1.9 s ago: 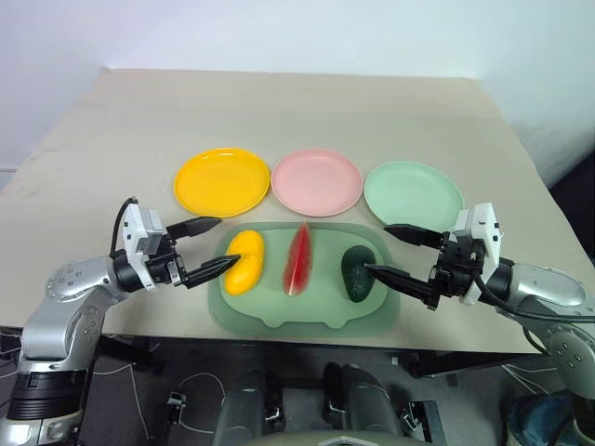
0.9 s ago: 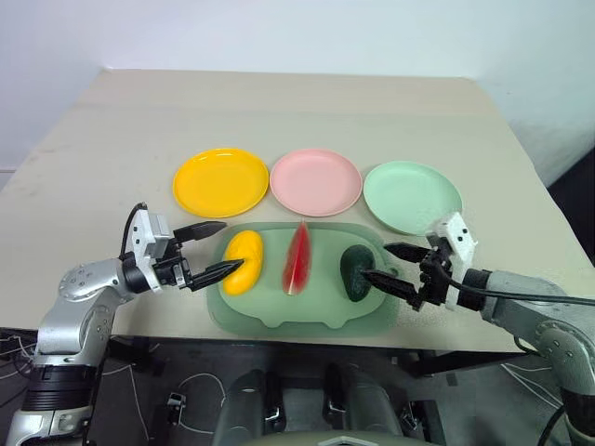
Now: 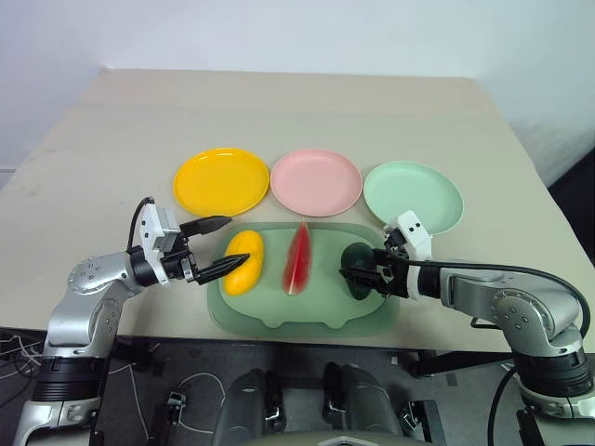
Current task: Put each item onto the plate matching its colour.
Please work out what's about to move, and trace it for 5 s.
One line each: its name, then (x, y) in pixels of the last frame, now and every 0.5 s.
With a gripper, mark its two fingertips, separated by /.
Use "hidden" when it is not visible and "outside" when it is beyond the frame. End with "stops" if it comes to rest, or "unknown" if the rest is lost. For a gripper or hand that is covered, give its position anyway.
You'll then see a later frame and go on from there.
dark green avocado: (359, 270) (395, 196) (405, 196) (418, 197) (415, 197) (409, 196) (407, 196) (407, 196) (407, 196) (407, 196) hidden
red watermelon slice: (297, 260) (297, 260) (295, 260) (293, 260) (293, 260) (290, 260) (287, 259) (284, 257) (284, 257) (286, 257) (305, 219)
yellow mango: (244, 262) (244, 262) (240, 264) (238, 264) (238, 264) (235, 265) stops
left gripper: (232, 218)/(250, 255) (227, 224)/(245, 259) (218, 227)/(239, 262) (214, 226)/(235, 261) (218, 219)/(239, 254) (223, 216)/(243, 251) (223, 217)/(243, 251) (223, 219)/(243, 253) (222, 220)/(242, 255) (220, 219)/(242, 253) (216, 217)/(238, 251)
right gripper: (366, 251)/(339, 271) (402, 184)/(377, 199) (408, 186)/(385, 199) (414, 167)/(384, 183) (355, 198)/(330, 207) (306, 227)/(283, 236) (295, 238)/(273, 254) (292, 246)/(272, 269) (288, 248)/(269, 276) (289, 248)/(273, 267) (305, 210)/(289, 228)

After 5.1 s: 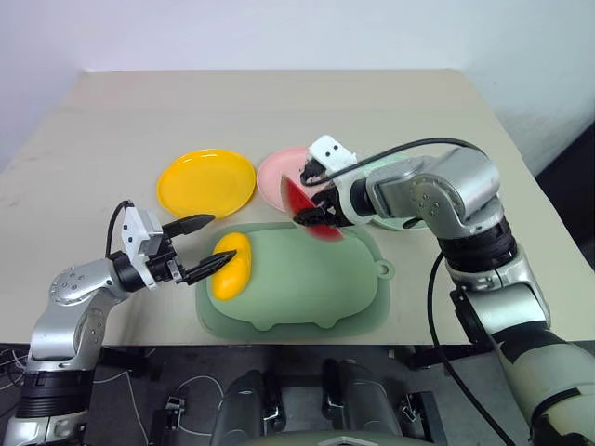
red watermelon slice: (310, 210) (302, 169) (294, 177) (296, 178) (301, 178) (304, 178) (307, 178) stops
yellow mango: (232, 266) (230, 266) (226, 267) (229, 266) (234, 264) (237, 262) (241, 260) (246, 257) (244, 253) (256, 244) (218, 172)
left gripper: (215, 216)/(237, 251) (212, 219)/(235, 253) (209, 217)/(233, 251) (209, 220)/(235, 253) (214, 226)/(243, 255) (222, 228)/(252, 251) (231, 230)/(261, 247) (245, 230)/(275, 242) (223, 251)/(254, 271) (233, 247)/(263, 264) (202, 177)/(231, 190)
right gripper: (309, 201)/(293, 219) (307, 160)/(290, 174) (310, 159)/(286, 176) (329, 151)/(303, 174) (334, 179)/(310, 208) (332, 187)/(309, 217) (330, 194)/(308, 225) (331, 198)/(309, 230) (337, 197)/(313, 226) (338, 196)/(314, 225) (334, 198)/(311, 229)

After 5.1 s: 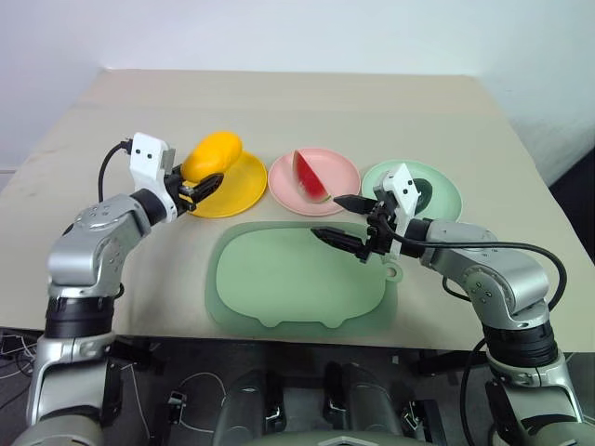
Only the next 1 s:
yellow mango: (211, 157) (211, 163) (210, 176)

